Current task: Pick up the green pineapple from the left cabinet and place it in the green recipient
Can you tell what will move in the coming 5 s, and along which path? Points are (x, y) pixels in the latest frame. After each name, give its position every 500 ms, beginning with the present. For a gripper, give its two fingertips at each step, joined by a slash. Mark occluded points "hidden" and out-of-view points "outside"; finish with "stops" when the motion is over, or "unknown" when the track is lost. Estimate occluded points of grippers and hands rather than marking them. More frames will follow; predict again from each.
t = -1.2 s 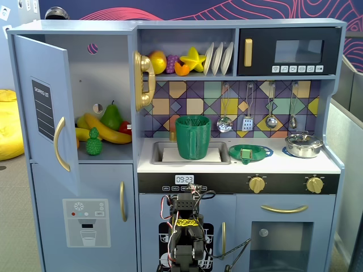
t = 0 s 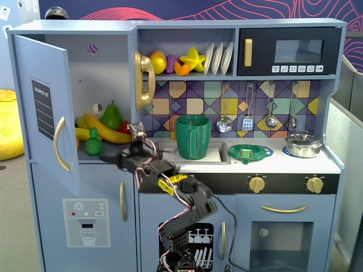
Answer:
green toy pineapple: (94, 142) (94, 142) (94, 142) (94, 142) (98, 139) (106, 133) (112, 129) hidden hidden hidden hidden
black robot gripper: (100, 158)/(103, 156) (86, 148)/(99, 144) (83, 147)/(102, 142) (84, 148)/(100, 144) (89, 146)/(104, 141) (98, 142)/(111, 135) (117, 134)/(130, 127) (178, 110)/(191, 110) (184, 109)/(198, 110) (179, 105)/(200, 109) (183, 147)/(196, 149)

